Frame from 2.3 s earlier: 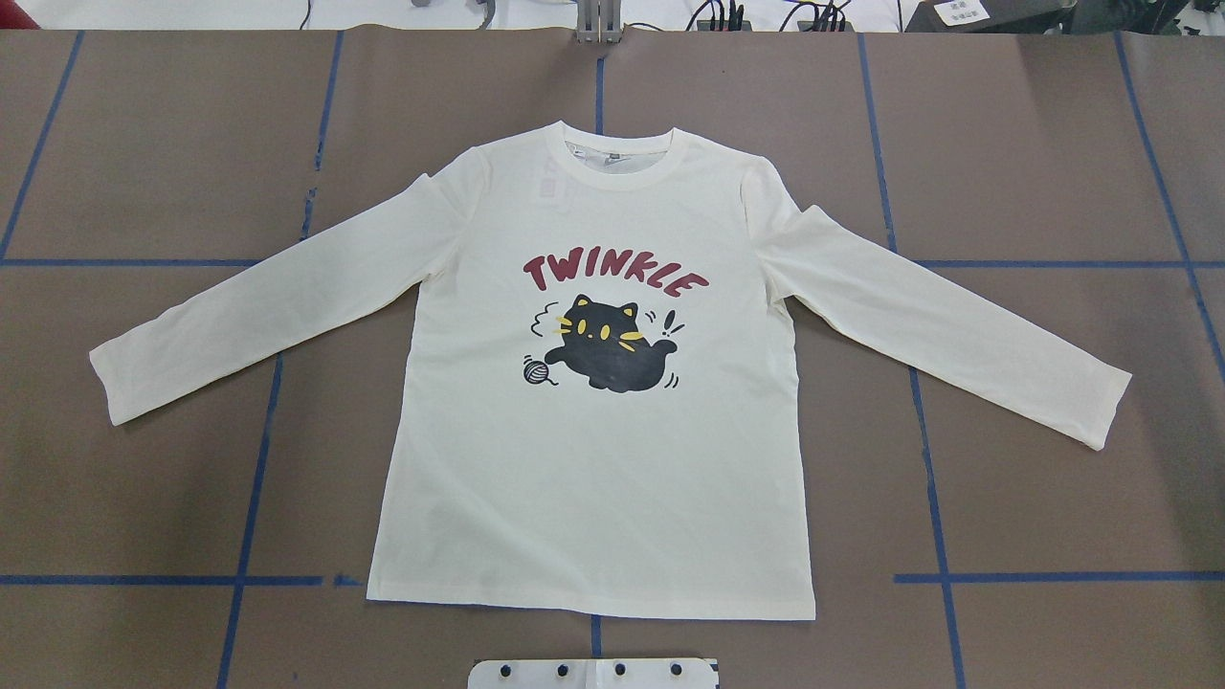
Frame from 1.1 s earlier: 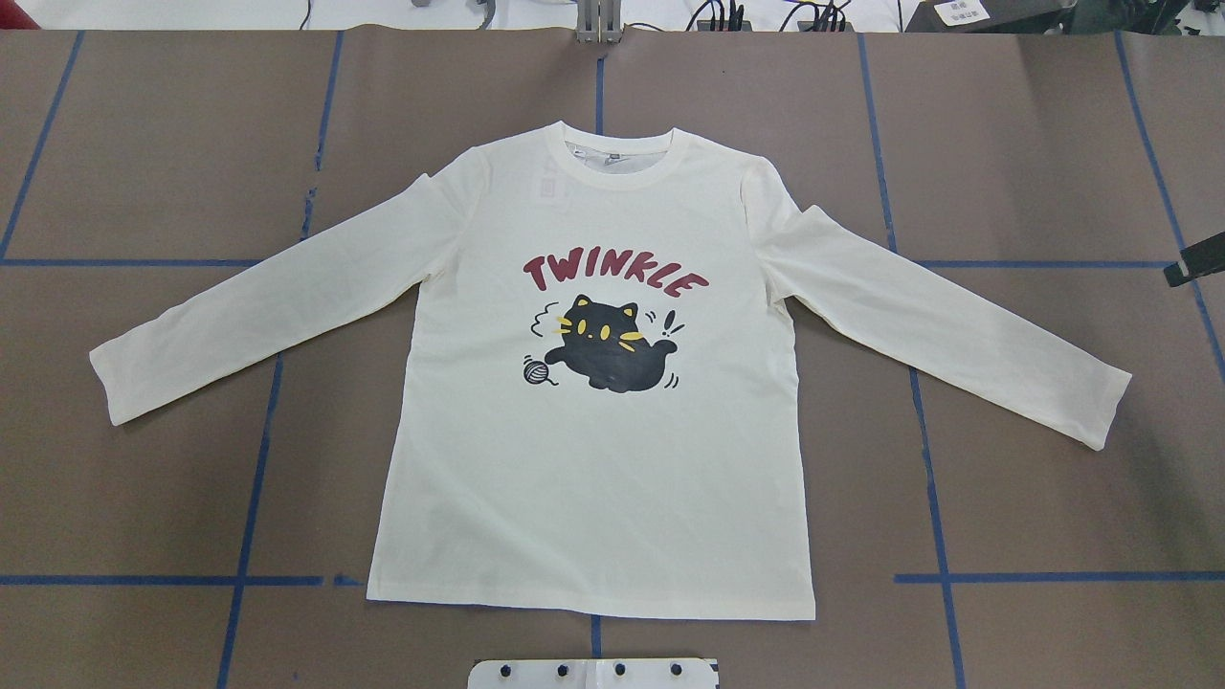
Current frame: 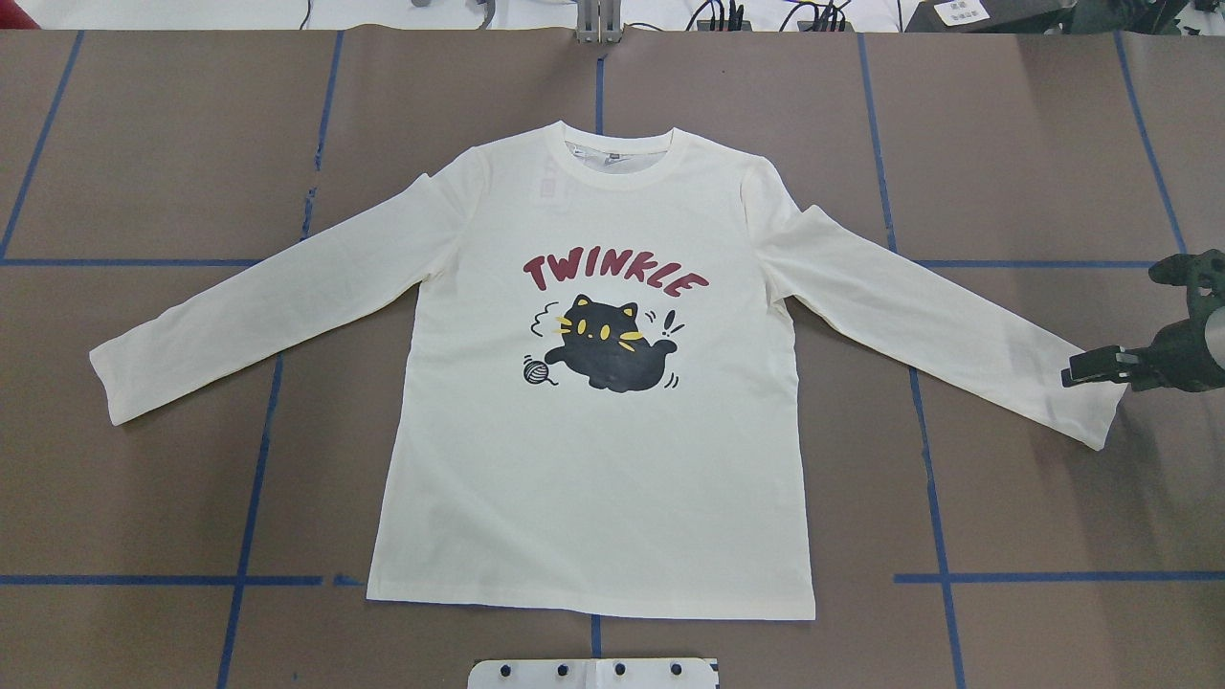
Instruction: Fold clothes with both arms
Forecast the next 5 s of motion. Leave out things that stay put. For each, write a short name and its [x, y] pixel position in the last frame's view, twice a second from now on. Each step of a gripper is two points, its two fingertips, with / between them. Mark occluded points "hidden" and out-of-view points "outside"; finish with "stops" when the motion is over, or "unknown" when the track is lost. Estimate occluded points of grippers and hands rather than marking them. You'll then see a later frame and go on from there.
white long-sleeve cat shirt: [601, 371] [601, 371] [601, 371] [601, 371] [601, 371] [589, 370] [576, 371] [564, 375] stops
robot's right gripper: [1069, 382]/[1134, 386] [1075, 386]/[1141, 391] [1076, 392]/[1133, 396] [1082, 396]/[1107, 398] [1077, 387]/[1080, 388] [970, 322]/[972, 322] [766, 166]/[768, 167] [561, 100]/[564, 101] [495, 189]/[497, 190] [418, 168]/[452, 176] [418, 160]/[491, 179]

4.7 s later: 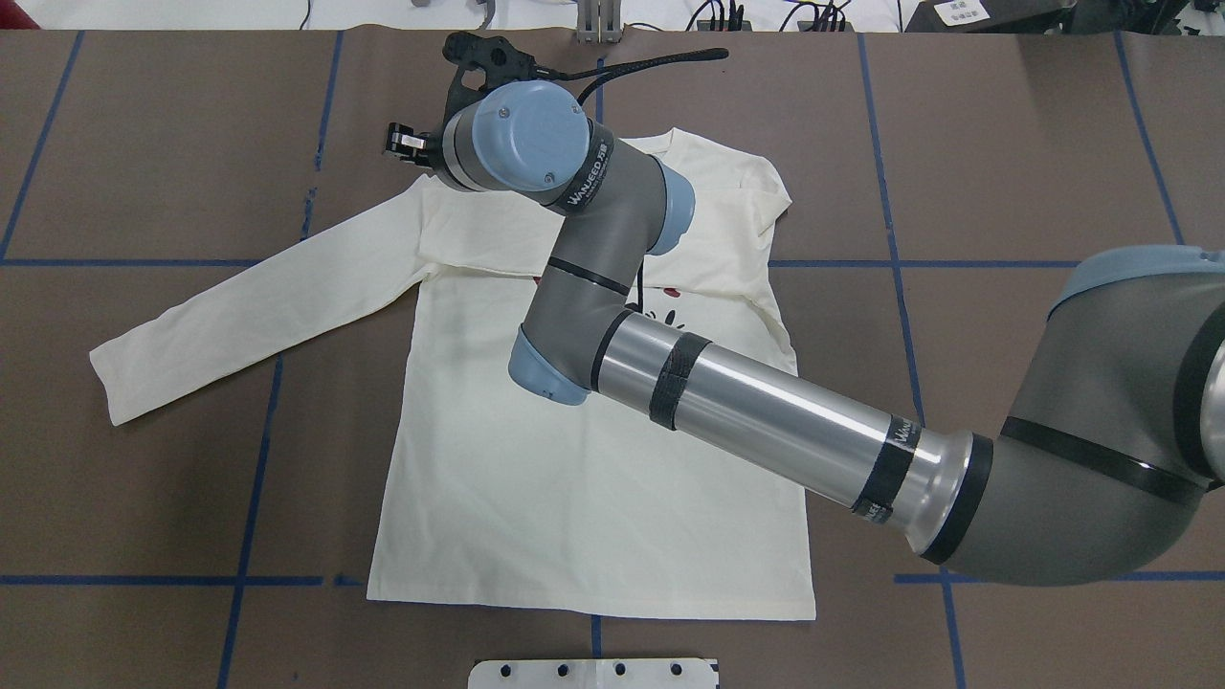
robot's left gripper: outside outside outside/[69, 256] [58, 351]/[127, 328] [72, 373]/[140, 351] [72, 382]/[139, 361] [87, 380]/[139, 363] [100, 378]/[133, 368] [96, 380]/[135, 368] [120, 373]/[122, 372] [154, 348]/[157, 347]
robot's right gripper: [411, 157]/[463, 170] [449, 168]/[522, 186] [616, 192]/[688, 200] [784, 208]/[856, 207] [808, 212]/[879, 210] [808, 212]/[880, 209] [807, 211]/[879, 208] [806, 211]/[878, 209] [805, 210]/[877, 209] [806, 210]/[878, 208] [833, 228]/[905, 227]

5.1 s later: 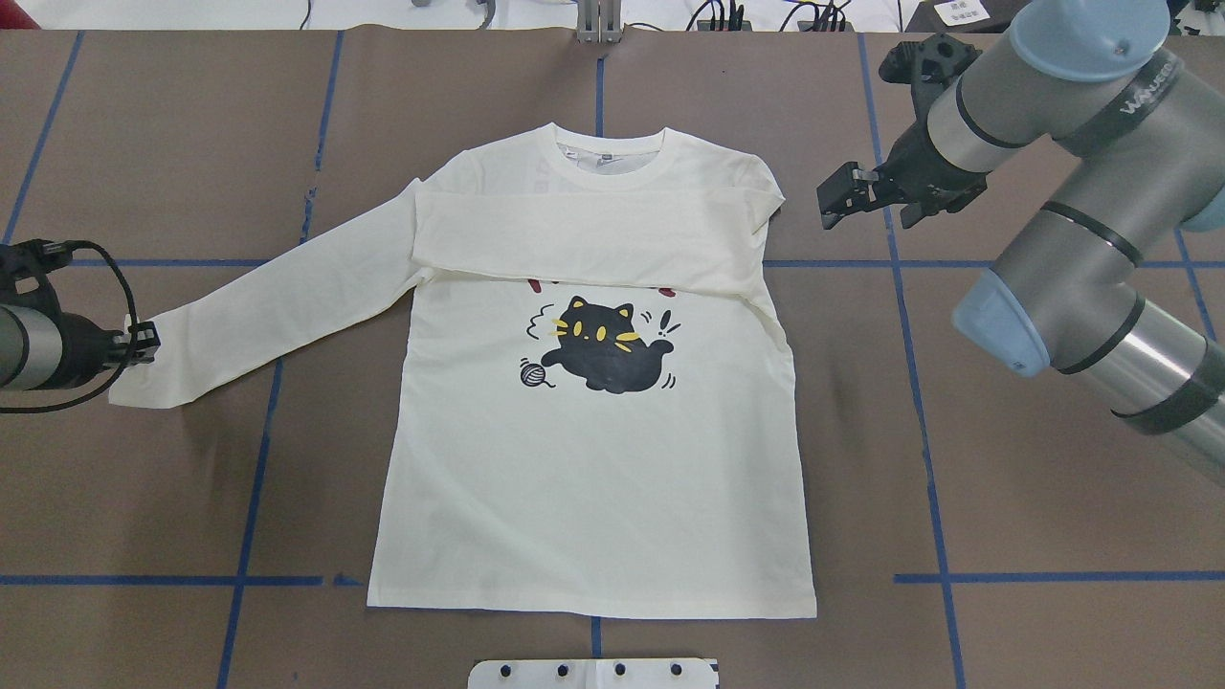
white long-sleeve cat shirt: [563, 379] [580, 381] [595, 385] stops
robot's left gripper: [184, 330]/[186, 330] [354, 232]/[356, 232] [566, 124]/[568, 123] [647, 128]/[649, 127] [726, 203]/[742, 196] [686, 222]/[756, 201] [574, 248]/[645, 243] [408, 280]/[488, 292] [375, 282]/[460, 298] stops
robot's right gripper: [849, 239]/[921, 238] [932, 296]/[1007, 298] [958, 315]/[1033, 317] [952, 313]/[1028, 315] [946, 309]/[1022, 312] [916, 306]/[990, 310] [796, 359]/[868, 373] [762, 492]/[836, 509] [762, 569]/[836, 586] [760, 588]/[833, 604] [783, 599]/[807, 604]

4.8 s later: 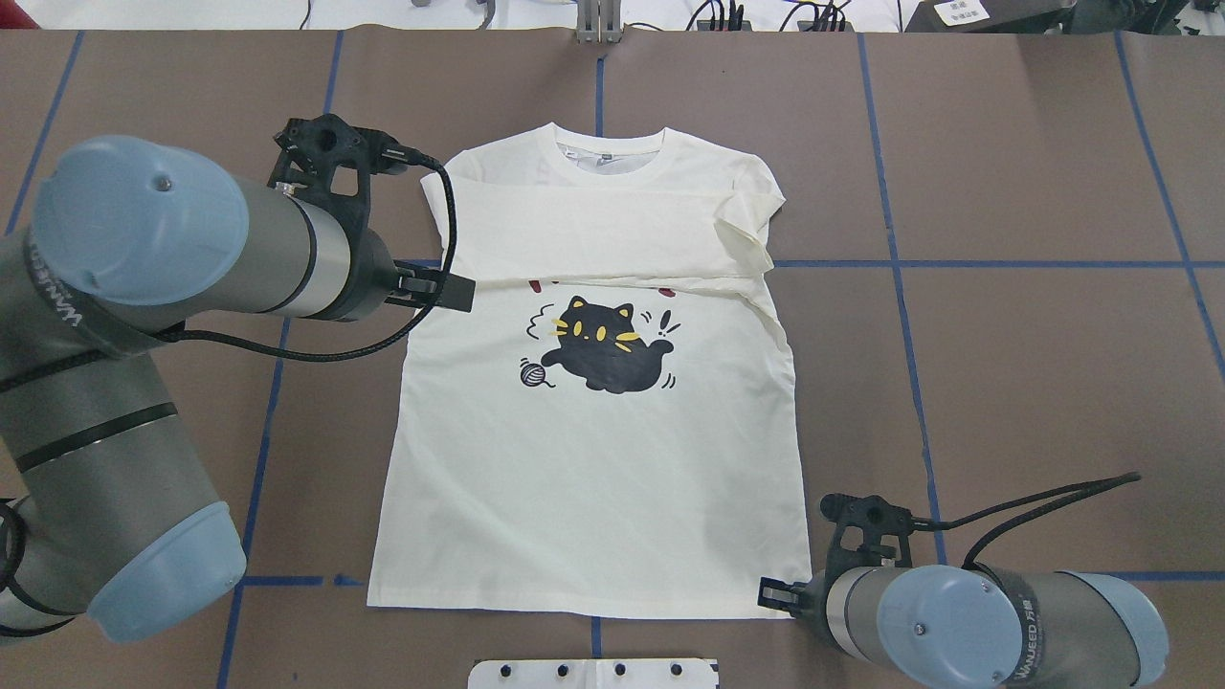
white long-sleeve cat shirt: [597, 389] [597, 389] [596, 388] [595, 387] [595, 387] [595, 387] [595, 387] [595, 392] [595, 398] [595, 403] [608, 440]
robot's left gripper: [373, 280]/[459, 295] [372, 280]/[459, 296] [343, 360]/[426, 355] [360, 507]/[434, 487] [363, 569]/[432, 548] [356, 587]/[417, 569] [358, 592]/[404, 579] [366, 592]/[392, 584] [369, 591]/[370, 591] [356, 605]/[357, 605] [362, 671]/[363, 671]
robot's right gripper: [773, 596]/[817, 605] [792, 600]/[794, 601] [783, 584]/[785, 584] [780, 561]/[782, 562] [776, 556]/[778, 557] [775, 554]/[778, 555] [775, 551]/[777, 552] [776, 547]/[778, 548] [785, 544]/[787, 545] [820, 573]/[822, 573] [884, 671]/[886, 672]

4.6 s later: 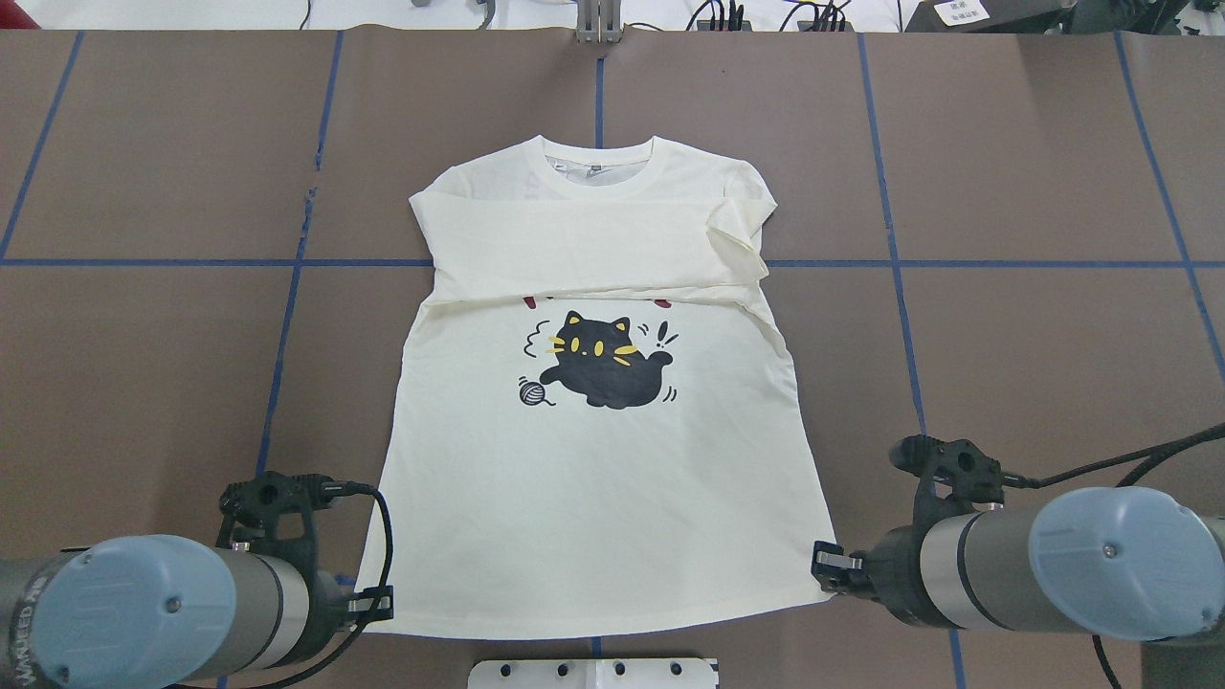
white long-sleeve cat shirt: [595, 404] [610, 445] [624, 486] [620, 445] [618, 407] [615, 387] [616, 366] [611, 361] [614, 356] stops
robot's left gripper: [358, 610]/[359, 610] [359, 682]/[361, 682] outside [361, 589]/[362, 589] [370, 460]/[371, 460] [361, 361]/[362, 361] [377, 311]/[378, 311] [386, 285]/[387, 284] [413, 265]/[414, 265] [413, 261]/[414, 260] [402, 255]/[417, 252]
robot's right gripper: [825, 581]/[828, 582] [894, 685]/[896, 686] outside [838, 532]/[841, 532] [842, 395]/[844, 396] [823, 335]/[825, 336] [823, 277]/[825, 278] [796, 249]/[798, 250] [776, 237]/[778, 238] [775, 234]/[777, 234] [776, 226]/[792, 231]

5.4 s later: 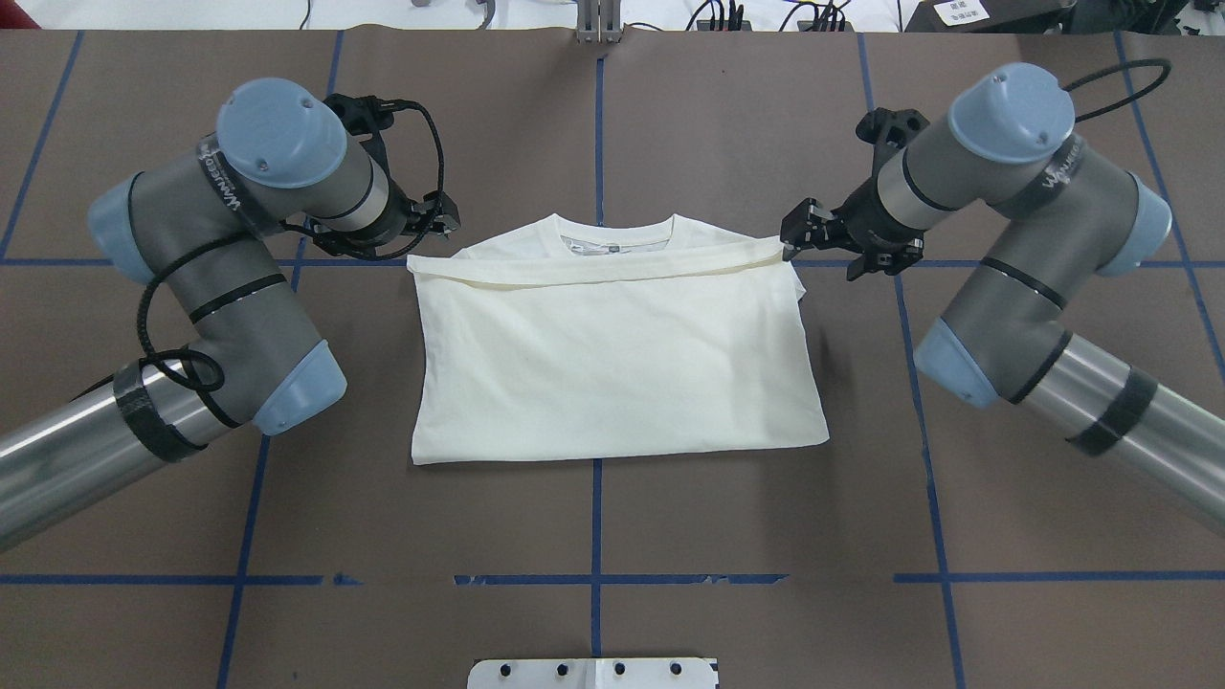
white long-sleeve cat shirt: [614, 346] [614, 346] [614, 346] [616, 348] [619, 353] [710, 447] [733, 477] stops
robot's left gripper: [377, 249]/[441, 236] [366, 249]/[442, 234] [364, 250]/[440, 235] [365, 251]/[440, 235] [366, 251]/[442, 235] [380, 263]/[456, 246] [403, 303]/[478, 287] [447, 426]/[513, 401] [467, 491]/[525, 464] [476, 513]/[528, 488] [480, 508]/[522, 487]
robot's right gripper: [789, 260]/[842, 275] [804, 380]/[871, 394] [782, 427]/[846, 436] [802, 434]/[814, 436] [847, 483]/[849, 483] [895, 657]/[897, 657] [849, 626]/[901, 632] [824, 455]/[897, 478] [812, 415]/[883, 440] stops

